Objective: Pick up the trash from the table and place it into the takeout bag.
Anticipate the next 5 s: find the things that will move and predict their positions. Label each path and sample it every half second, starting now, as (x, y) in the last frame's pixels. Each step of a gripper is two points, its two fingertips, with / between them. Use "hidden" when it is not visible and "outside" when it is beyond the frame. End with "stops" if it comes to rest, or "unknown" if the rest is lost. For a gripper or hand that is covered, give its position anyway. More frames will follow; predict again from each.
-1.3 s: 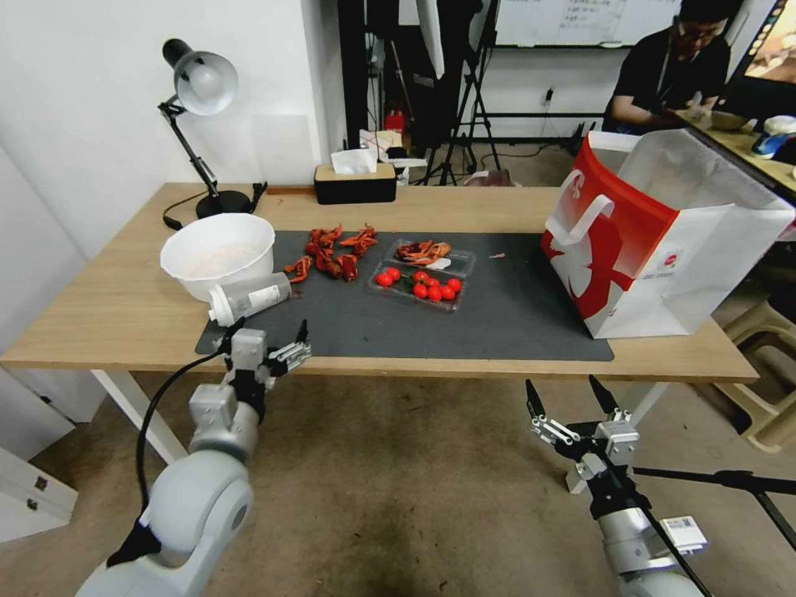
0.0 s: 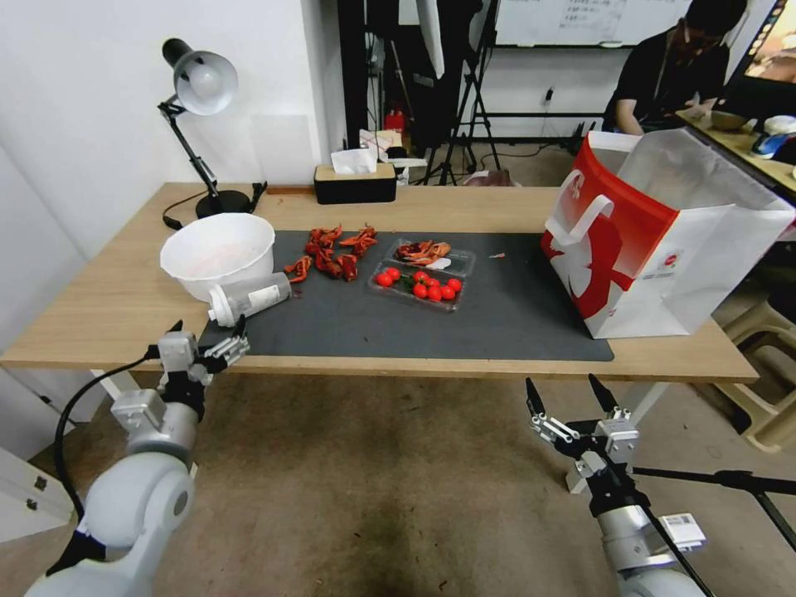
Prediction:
clear plastic cup with white lid: (249, 297) (249, 297) (249, 297) (251, 296) (256, 293) (258, 287) (273, 256) (327, 217) (402, 180) (493, 144) (554, 143)
robot's left gripper: (184, 323)/(243, 316) (192, 297)/(248, 295) (208, 301)/(259, 299) (207, 299)/(254, 297) (224, 297)/(241, 297) (224, 295)/(233, 294) (232, 272)/(241, 272) (251, 256)/(259, 256) (276, 238)/(284, 239) (336, 194)/(344, 195) (465, 141)/(474, 143)

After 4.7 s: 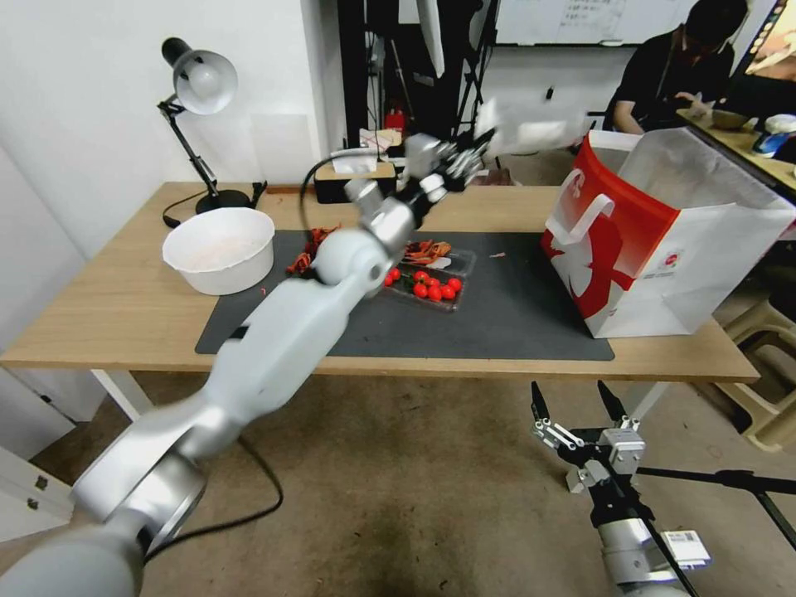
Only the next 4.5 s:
clear plastic cup with white lid: (531, 128) (569, 153) (608, 177) (638, 197) hidden hidden hidden hidden hidden hidden
robot's left gripper: (380, 176)/(388, 178) (548, 108)/(558, 112) (636, 102)/(647, 112) (634, 90)/(673, 132) (550, 120)/(605, 158) (480, 143)/(536, 170) (311, 225)/(369, 236) (211, 319)/(275, 317) (216, 365)/(279, 362) (224, 367)/(286, 365)
robot's right gripper: (590, 380)/(528, 384) (599, 383)/(536, 384) (607, 385)/(544, 385) (609, 385)/(546, 385) (611, 387)/(547, 386) (611, 385)/(547, 385) (595, 380)/(531, 383) (600, 371)/(536, 376) (599, 371)/(537, 375) (595, 376)/(535, 380)

